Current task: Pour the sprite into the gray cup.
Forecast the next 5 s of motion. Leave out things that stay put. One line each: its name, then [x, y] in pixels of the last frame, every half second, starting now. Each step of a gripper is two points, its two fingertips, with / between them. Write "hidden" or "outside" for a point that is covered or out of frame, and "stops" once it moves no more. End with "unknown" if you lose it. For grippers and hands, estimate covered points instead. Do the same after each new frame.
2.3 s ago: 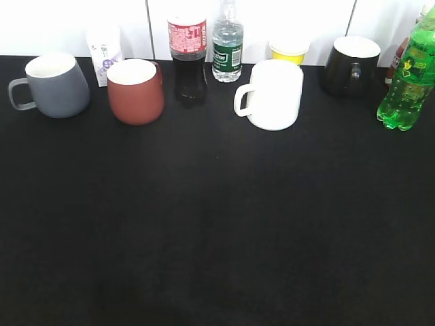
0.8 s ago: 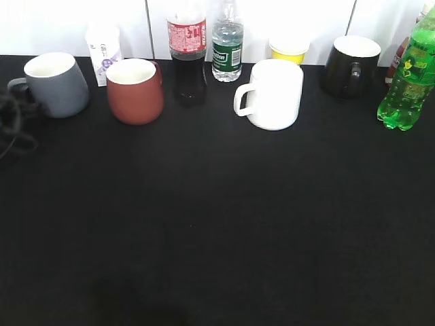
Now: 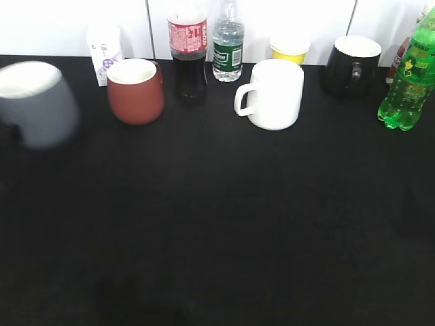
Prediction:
gray mug: [33, 105] [94, 131] [114, 142] [138, 162] [146, 176] [154, 190] [154, 192] [155, 195] [148, 187] [119, 148] [71, 106]
green Sprite bottle: [412, 73] [412, 72] [410, 61] [375, 56] [302, 73] [232, 88] [232, 85] [232, 82] [241, 74] [273, 52] [274, 53]
robot's left gripper: outside [60, 114]/[64, 115] [67, 115]/[72, 117] [108, 130]/[112, 132] [128, 151]/[131, 154] [133, 149]/[137, 152] [136, 153]/[139, 156] [136, 154]/[139, 158] [134, 153]/[137, 156] [80, 122]/[85, 124] [5, 77]/[9, 78]
robot's right gripper: outside [410, 89]/outside [396, 76]/[422, 75] [282, 73]/[306, 49] [259, 85]/[267, 52] [252, 77]/[253, 43] [251, 67]/[251, 34] [251, 65]/[250, 32] [247, 67]/[255, 31] [240, 51]/[265, 40] [240, 50]/[265, 41]

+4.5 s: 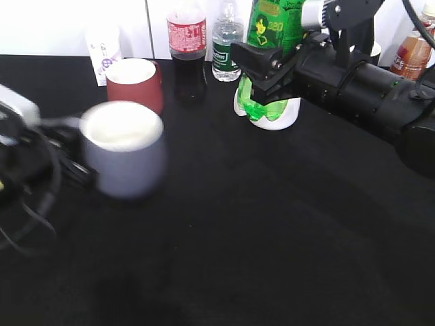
gray mug: [121, 149] [73, 108] [53, 89] stops
green Sprite bottle: [273, 52] [274, 53] [276, 53] [360, 56] [423, 67] [417, 73] stops
robot's left gripper: [87, 124]/[91, 126] [4, 78]/[8, 78] [18, 86]/[26, 87] outside/[4, 89] [49, 72]/[70, 79] [49, 73]/[70, 79] [47, 74]/[68, 80] outside outside stops
robot's right gripper: [240, 51]/[265, 40] [240, 50]/[265, 41] [242, 51]/[268, 43] [345, 26]/[373, 21] [414, 74]/outside [401, 76]/[431, 75] [411, 98]/outside outside outside stops

